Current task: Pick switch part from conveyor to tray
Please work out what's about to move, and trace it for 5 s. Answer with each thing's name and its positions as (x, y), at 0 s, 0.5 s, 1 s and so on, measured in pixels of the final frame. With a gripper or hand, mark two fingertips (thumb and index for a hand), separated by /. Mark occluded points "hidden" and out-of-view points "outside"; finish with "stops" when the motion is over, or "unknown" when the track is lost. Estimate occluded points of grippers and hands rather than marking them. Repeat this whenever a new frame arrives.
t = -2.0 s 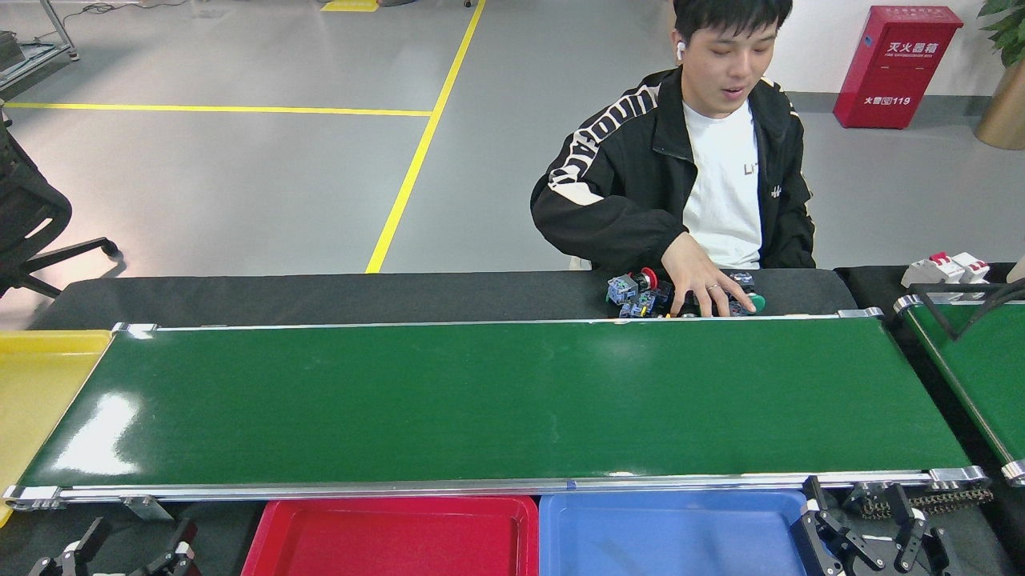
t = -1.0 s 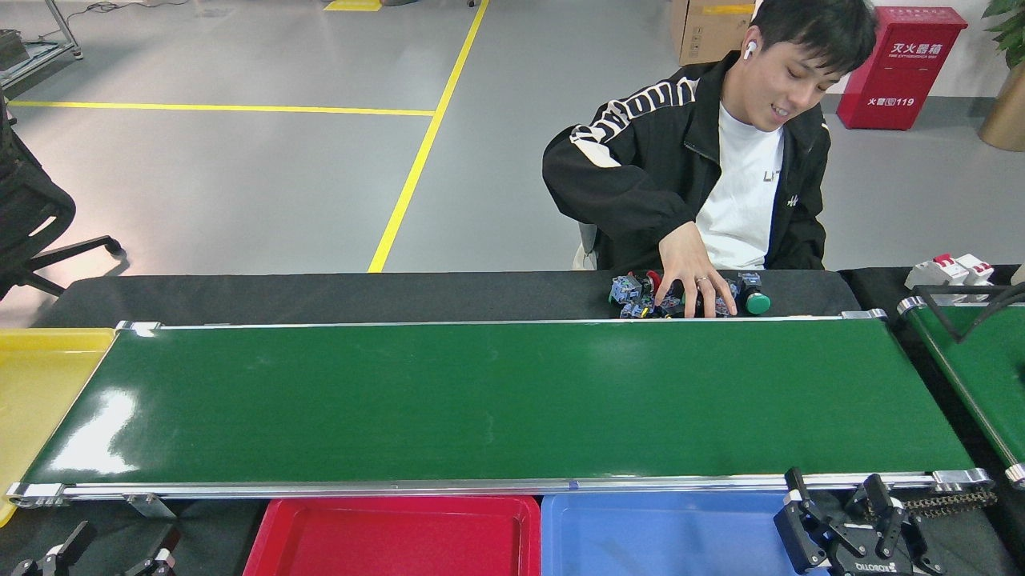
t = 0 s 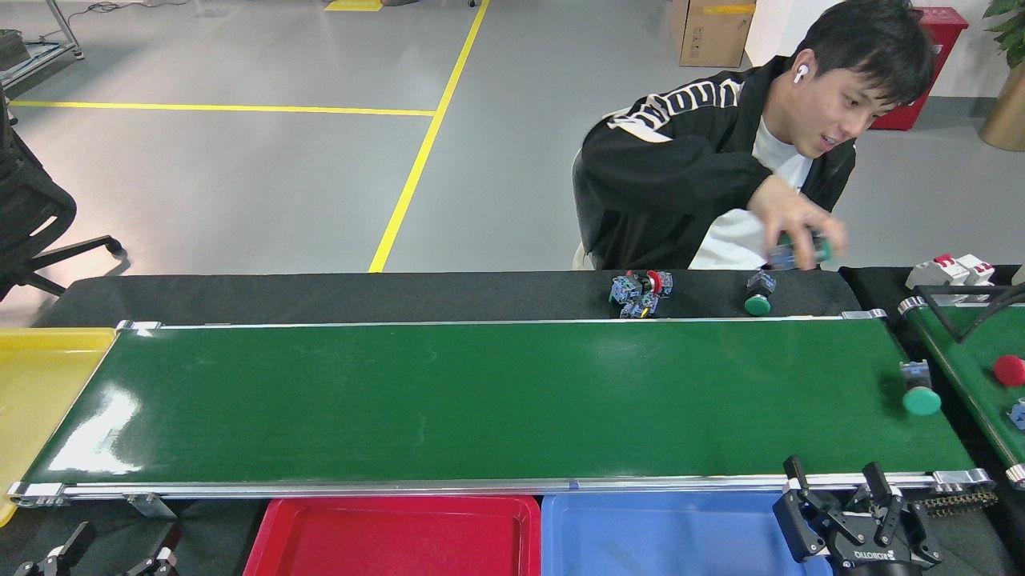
green push-button switch: (918, 389) (864, 392) (835, 395) (791, 385) (690, 356) (502, 497) (456, 571) hidden hidden hidden hidden
red push-button switch: (1020, 413) (986, 420) (902, 442) (861, 422) (827, 421) (792, 421) (751, 419) (705, 416) (672, 416) (639, 416) (606, 418)
green push-button switch: hidden hidden (1016, 422) (924, 437) (888, 438) (853, 438) (809, 436) (760, 431) (723, 432) (690, 408) (661, 407)
red push-button switch: (1017, 370) (988, 372) (932, 385) (898, 394) (865, 394) (834, 394) (794, 392) (747, 387) (715, 389) (683, 387) (648, 387)
green push-button switch: (798, 253) hidden (1017, 361) (996, 373) (928, 408) (897, 410) (856, 407) (808, 400) (774, 402) (725, 373) (693, 374)
red push-button switch: hidden hidden (1018, 335) (1006, 346) (986, 363) (949, 382) (899, 400) (846, 391) (812, 392) (783, 394) (749, 395)
white circuit breaker: (937, 274) (940, 277) (948, 272) hidden hidden hidden (987, 400) (910, 406) (873, 410) (843, 413) (808, 414)
red push-button switch: (636, 286) (638, 286) (644, 288) (644, 288) (644, 288) (642, 291) (697, 267) (840, 201) (1019, 329) (1005, 333) (985, 341)
green push-button switch: hidden hidden hidden hidden hidden hidden hidden (873, 181) hidden (1020, 357) (1002, 369)
white circuit breaker: (969, 275) (972, 279) (978, 283) (974, 283) (974, 283) (974, 283) (966, 280) (946, 272) (946, 272) (951, 275) (971, 278)
green push-button switch: (759, 293) (779, 301) (785, 302) (785, 302) (779, 302) (700, 296) (673, 297) (659, 294) stops
human hand: (826, 232)/(839, 256) outside (977, 259)/(993, 259) outside (812, 270)/(822, 292) (702, 285)/(711, 300) (716, 253)/(733, 264) (856, 181)/(893, 170) outside (967, 259)/(983, 258) (974, 253)/(988, 256)
robot's left gripper: (102, 532)/(178, 536) (100, 526)/(177, 531) (105, 509)/(182, 515) (106, 506)/(182, 511) (103, 506)/(180, 511) (100, 503)/(176, 507) (102, 515)/(180, 520) (95, 528)/(174, 533) stops
robot's right gripper: (870, 465)/(795, 461) (882, 465)/(804, 458) (859, 414)/(787, 401) (794, 392)/(789, 391) (687, 362)/(684, 362) (538, 518)/(488, 574) (632, 406)/(571, 428) (768, 485)/(698, 491) (771, 447)/(702, 449) (720, 389)/(677, 390) (662, 394)/(660, 394)

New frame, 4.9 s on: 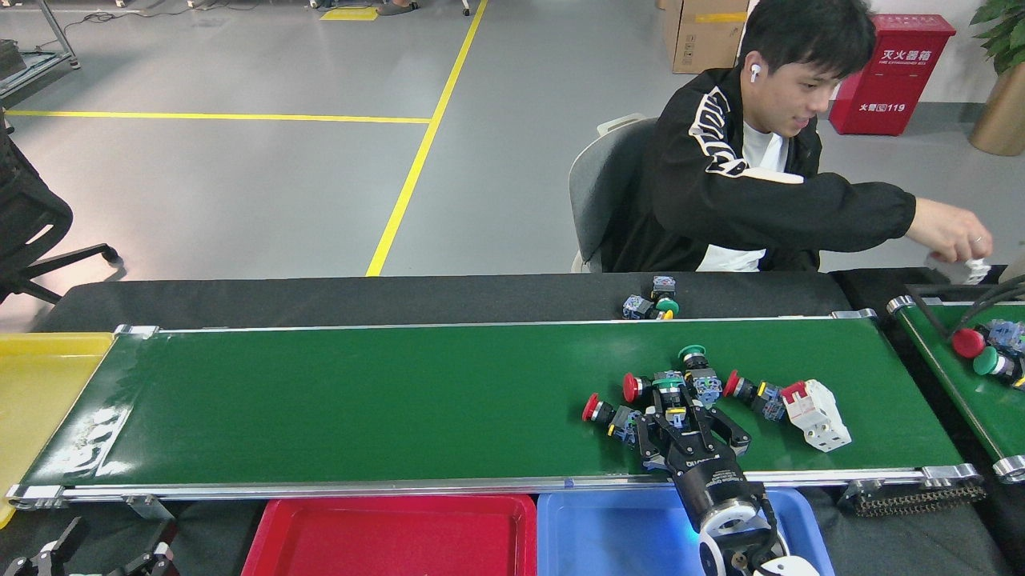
red push-button switch: (613, 418) (577, 419) (542, 421) (496, 422) (457, 422) (440, 404) (425, 390) (335, 498) (346, 557) stops
green push-button switch: (673, 405) (613, 418) (438, 543) (412, 555) (407, 557) (409, 550) (412, 549) (410, 552) (416, 550) (431, 544) (432, 543)
red push-button switch: (655, 387) (620, 387) (585, 389) (541, 390) (497, 392) (478, 383) (459, 373) (422, 376) (391, 379) (363, 379) (332, 379)
green push-button switch: (700, 374) (665, 374) (632, 373) (588, 373) (544, 374) (519, 373) (503, 368) (466, 371) (437, 375) (408, 376) (378, 376)
red push-button switch: (756, 395) (721, 395) (685, 395) (639, 392) (596, 392) (564, 392) (539, 390) (505, 394) (474, 398) (445, 398) (413, 400)
white circuit breaker: (815, 414) (780, 414) (741, 413) (693, 410) (648, 408) (615, 407) (594, 391) (700, 477) (769, 554) (753, 560) (755, 563)
red push-button switch: (990, 339) (968, 347) (938, 346) (772, 366) (726, 363) (697, 365) (672, 368) (638, 371) (608, 375) (581, 376) (550, 377)
red push-button switch: hidden hidden (930, 374) (855, 354) (808, 349) (779, 354) (756, 358) (721, 362) (693, 365) (666, 366) (636, 369)
green push-button switch: (1006, 366) (985, 381) (926, 401) (866, 397) (819, 392) (786, 394) (760, 398) (726, 402) (696, 407) (666, 408) (634, 409)
white circuit breaker: (958, 267) (1021, 319) (995, 328) (958, 325) (916, 327) (823, 346) (818, 350) (785, 352) (757, 357) (730, 358) (699, 361)
yellow push-button switch: (645, 309) (644, 309) (639, 309) (660, 304) (966, 226) hidden (1022, 354) (998, 365) (965, 369) (877, 386) (854, 393)
green push-button switch: (665, 298) (661, 296) (657, 296) (660, 294) (963, 222) (1006, 305) (983, 315) (959, 322) (956, 335) (949, 351) (902, 380)
human hand: (974, 253)/(988, 256) outside (762, 203)/(762, 237) (675, 288)/(687, 310) (972, 223)/(1007, 217) (823, 190)/(850, 200) outside outside outside outside outside
robot's left gripper: (96, 528)/(175, 532) (134, 520)/(206, 534) (360, 431)/(411, 476) (378, 437)/(427, 479) (437, 424)/(487, 462) (448, 414)/(465, 424) (434, 411)/(436, 412) (342, 507)/(344, 509) (297, 550)/outside (156, 506)/(226, 528) (232, 430)/(295, 441)
robot's right gripper: (669, 393)/(668, 394) (598, 411)/(593, 413) (513, 472)/(452, 518) (709, 434)/(641, 436) (733, 459)/(663, 461) (657, 411)/(604, 412) (604, 396)/(591, 398) (697, 475)/(683, 486) (829, 550)/outside (838, 425)/(775, 438) (790, 483)/(720, 485)

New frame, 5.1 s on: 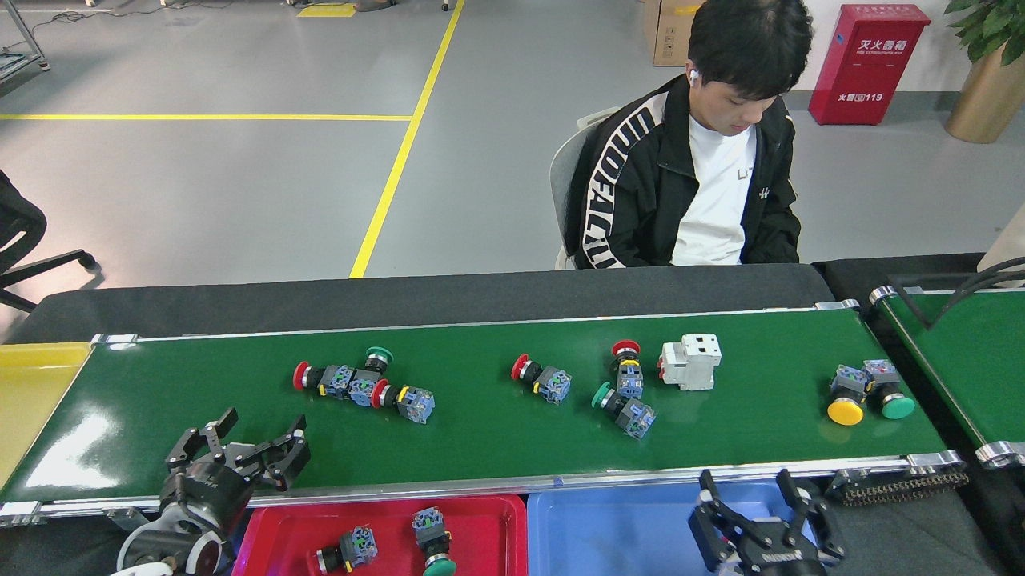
red push-button switch: (344, 552) (350, 546) (354, 542) (355, 541) (361, 538) (360, 530) (358, 528) stops
green push-button switch: (432, 542) (438, 539) (442, 538) (445, 538) (421, 539) (412, 540) stops
red push-button switch: (323, 379) (301, 376) (317, 364) (262, 361) (314, 497) (346, 556) (359, 572) stops
green push-button switch: (370, 376) (353, 370) (359, 348) (333, 346) (310, 344) (276, 346) (246, 347) (217, 347) (183, 349) (152, 351) (120, 352)
red push-button switch: (404, 400) (385, 398) (373, 395) (346, 393) (321, 392) (284, 394) (253, 396) (220, 396) (192, 397) (179, 394) (180, 412)
red push-button switch: (541, 378) (515, 378) (488, 379) (459, 379) (433, 379) (398, 382) (368, 382) (335, 381) (299, 383) (266, 384) (231, 385)
red push-button switch: (628, 370) (602, 370) (591, 363) (563, 364) (538, 366) (503, 368) (473, 369) (441, 370) (405, 370) (370, 372) (334, 372)
green push-button switch: (625, 410) (596, 408) (572, 391) (518, 471) (489, 539) (484, 553) (484, 554) (483, 553) stops
white circuit breaker: (690, 362) (663, 363) (633, 365) (603, 366) (577, 368) (543, 369) (511, 370) (479, 370) (442, 370) (408, 371) (373, 372)
yellow push-button switch: (847, 395) (821, 398) (792, 402) (763, 404) (737, 407) (702, 409) (670, 411) (635, 409) (596, 404) (561, 394) (525, 389)
green push-button switch: (889, 389) (862, 393) (833, 397) (806, 399) (780, 404) (745, 405) (713, 405) (679, 406) (639, 403) (601, 398) (550, 451)
robot's left gripper: (242, 417)/(303, 426) (278, 386)/(336, 392) (321, 361)/(340, 363) (281, 343)/(287, 344) (314, 496)/(319, 501) (328, 516)/outside (149, 528)/(213, 550) (108, 479)/(181, 478) (163, 408)/(227, 404) (185, 396)/(185, 396) (155, 410)/(156, 411)
robot's right gripper: (784, 477)/(714, 479) (644, 392)/(587, 407) (577, 400)/(576, 400) (547, 473)/(537, 480) (536, 489)/(478, 537) (752, 442)/(681, 444) (785, 491)/(709, 491) (751, 432)/(679, 429) (671, 404)/(613, 407) (595, 393)/(591, 393) (543, 445)/(515, 466)

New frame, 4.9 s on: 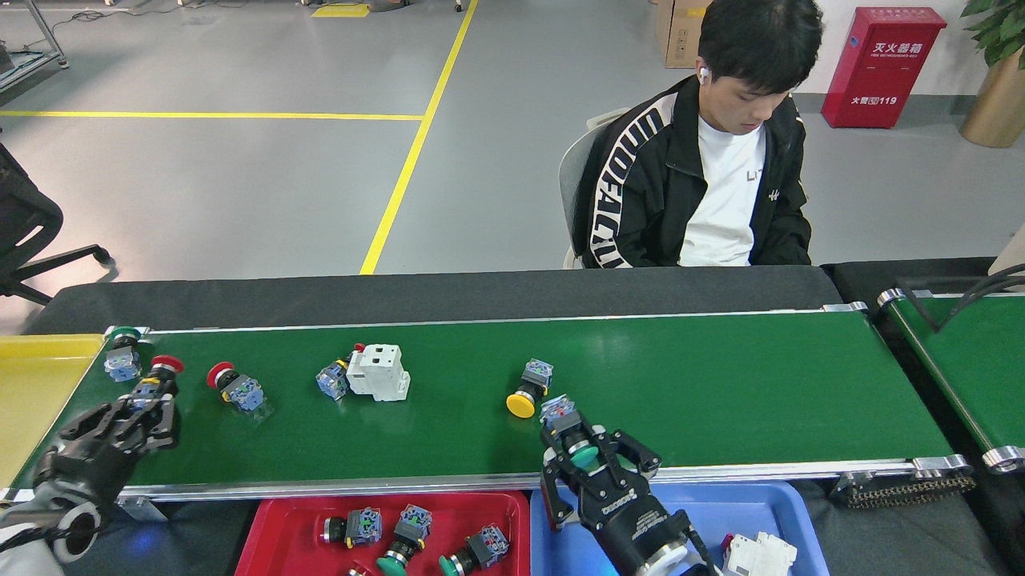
green push-button switch: (405, 541) (407, 539) (405, 541) (402, 543) (399, 544) (391, 547) stops
green push-button switch: (123, 354) (105, 348) (43, 380) (30, 389) (25, 393) (9, 402) (4, 400) stops
red push-button switch: (154, 386) (283, 512) (337, 548) (326, 565) (324, 567) (319, 569) stops
red push-button switch: (235, 386) (213, 383) (177, 384) (135, 391) (100, 396) (51, 404) (15, 424) (4, 434) (4, 434) (1, 439) (0, 442)
red push-button switch: (339, 373) (315, 371) (280, 374) (239, 381) (203, 385) (155, 390) (119, 393) (85, 397) (53, 397) (32, 391) (24, 392)
green push-button switch: (476, 550) (474, 558) (472, 565) (469, 567) (467, 568) (461, 568) stops
white circuit breaker: (378, 373) (354, 371) (318, 373) (276, 378) (240, 381) (194, 386) (170, 387) (112, 450) (174, 506) (425, 534) hidden
yellow push-button switch: (530, 389) (504, 390) (468, 390) (428, 394) (394, 397) (350, 401) (310, 405) (271, 409) (237, 411) (202, 415) (167, 418)
green push-button switch: (570, 434) (471, 517) (477, 525) (474, 526) (472, 527) (465, 528) stops
robot's left gripper: (168, 391)/(168, 391) (293, 521)/(294, 523) (308, 523)/outside (102, 541)/(171, 553) (103, 483)/(175, 485) (157, 425)/(220, 421) (182, 400)/(215, 396) (153, 416)/(156, 416) (181, 519)/(185, 521) (463, 519)/(466, 524) outside
robot's right gripper: (563, 425)/(556, 428) (499, 486)/(442, 542) (755, 404)/(685, 404) (800, 491)/(725, 492) (800, 488)/(724, 490) (801, 479)/(725, 480) (799, 477)/(723, 479) (798, 479)/(722, 481) (807, 476)/(730, 477) (852, 474)/(773, 468) (853, 474)/(774, 468)

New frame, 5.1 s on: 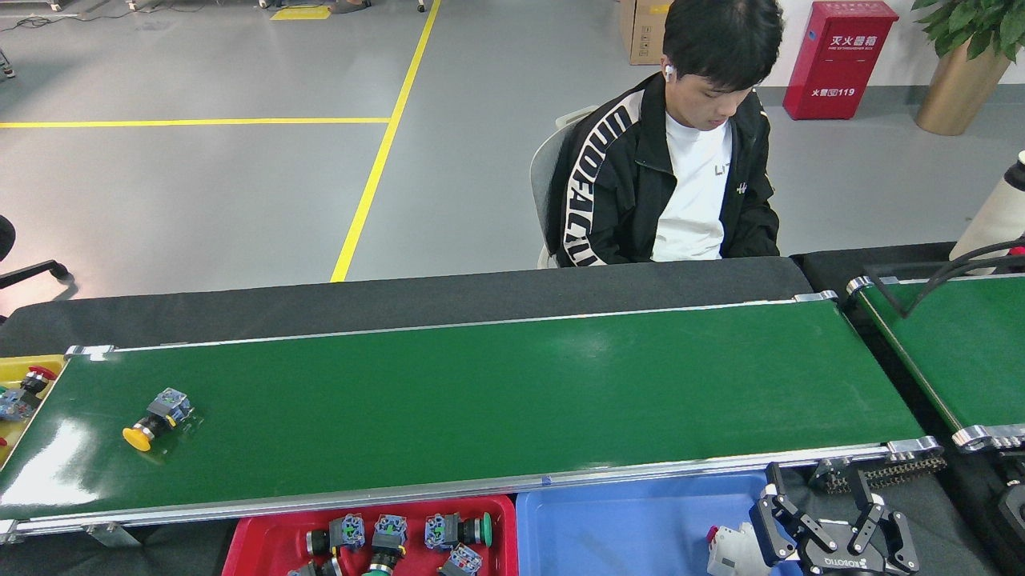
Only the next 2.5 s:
yellow push-button switch: (157, 419) (123, 421) (93, 420) (59, 423) (19, 428) (7, 431)
robot's left gripper: outside (524, 516)/outside (241, 460)/(304, 495) (115, 525)/(193, 528) (83, 534)/(162, 528) (81, 536)/(160, 530)

